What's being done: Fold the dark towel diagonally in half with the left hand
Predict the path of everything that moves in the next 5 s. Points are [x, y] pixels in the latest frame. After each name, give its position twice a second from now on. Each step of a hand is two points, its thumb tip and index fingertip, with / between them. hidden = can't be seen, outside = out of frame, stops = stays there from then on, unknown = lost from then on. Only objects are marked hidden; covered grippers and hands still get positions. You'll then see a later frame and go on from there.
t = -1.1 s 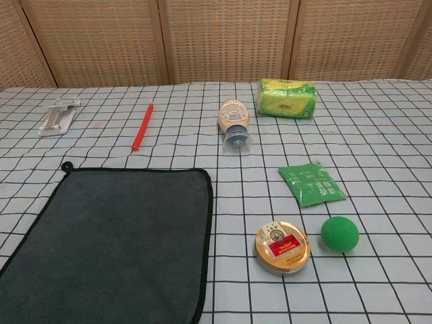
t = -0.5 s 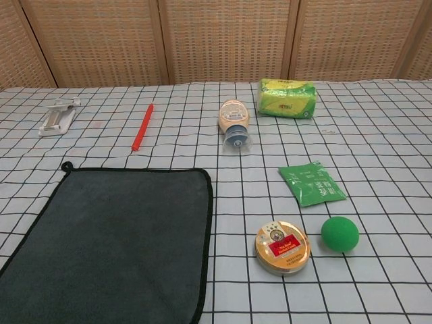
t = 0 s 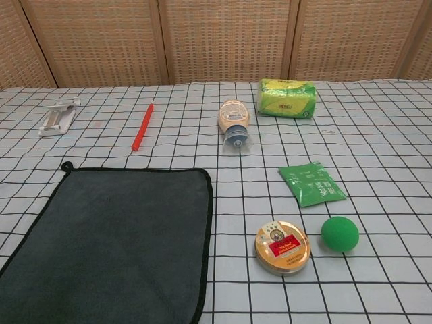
dark towel with yellow underside: [112, 246] [112, 246] [112, 246] [112, 246] [112, 246] [115, 245] [127, 239] [141, 230] [151, 226] [155, 225] [158, 225]
five-fingered robot hand: outside outside outside outside [0, 290]/[1, 282] [5, 270]/[9, 263] [49, 222]/[55, 216] [111, 181]/[116, 177] [147, 171]/[152, 169] [170, 167]/[174, 166] [182, 167]/[185, 165]

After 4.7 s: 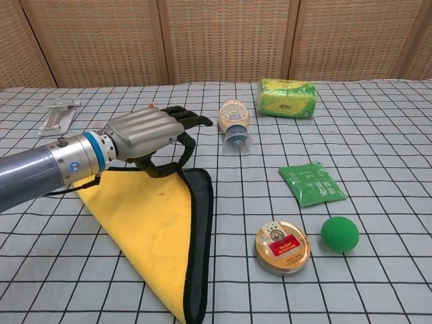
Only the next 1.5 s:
five-fingered robot hand: [177, 166]/[180, 165] [185, 167]/[189, 166] [190, 169]/[204, 158] [189, 149]/[208, 113]

